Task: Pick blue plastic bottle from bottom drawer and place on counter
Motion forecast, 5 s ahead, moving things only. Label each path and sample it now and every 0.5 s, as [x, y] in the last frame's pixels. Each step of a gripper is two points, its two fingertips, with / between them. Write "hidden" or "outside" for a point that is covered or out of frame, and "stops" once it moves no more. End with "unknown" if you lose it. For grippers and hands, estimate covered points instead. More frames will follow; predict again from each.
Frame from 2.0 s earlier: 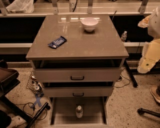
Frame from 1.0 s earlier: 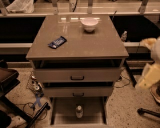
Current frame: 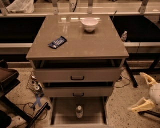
robot gripper: [140, 73]/[128, 109] [133, 78]/[122, 111] [127, 83]/[116, 114] [120, 89]/[110, 117] [116, 94]/[107, 120] [114, 97]/[105, 122] [109, 100]/[100, 124] [101, 101]/[93, 124] [95, 102]/[87, 124] [89, 102]/[82, 124] [84, 103]/[78, 125]

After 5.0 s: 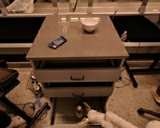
clear plastic bottle with white cap: [79, 112] [79, 112] [78, 112] [77, 112] [77, 112] [77, 113] [79, 114] [85, 111] [90, 108] [91, 102] [92, 101]
robot gripper: [84, 103]/[78, 125] [80, 102]/[74, 124] [77, 103]/[72, 120] [74, 105]/[72, 115] [74, 106]/[72, 114] [73, 108]/[71, 115] [76, 107]/[74, 115] [82, 103]/[78, 111] [87, 99]/[83, 107] [88, 93]/[84, 101] [89, 91]/[84, 99]

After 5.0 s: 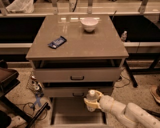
clear plastic bottle with white cap: [92, 101] [98, 88] [104, 74] [108, 61] [110, 47] [101, 33] [100, 33] [97, 29] [92, 23] [90, 26] [90, 29]
robot gripper: [89, 91]/[84, 99] [96, 78]/[90, 85] [102, 64]/[95, 71] [108, 50]/[99, 57] [110, 35]/[100, 42] [100, 23]/[91, 29] [100, 23]/[91, 29] [96, 19]/[88, 24] [91, 15]/[83, 18] [90, 17]/[82, 21] [90, 20]/[82, 24]

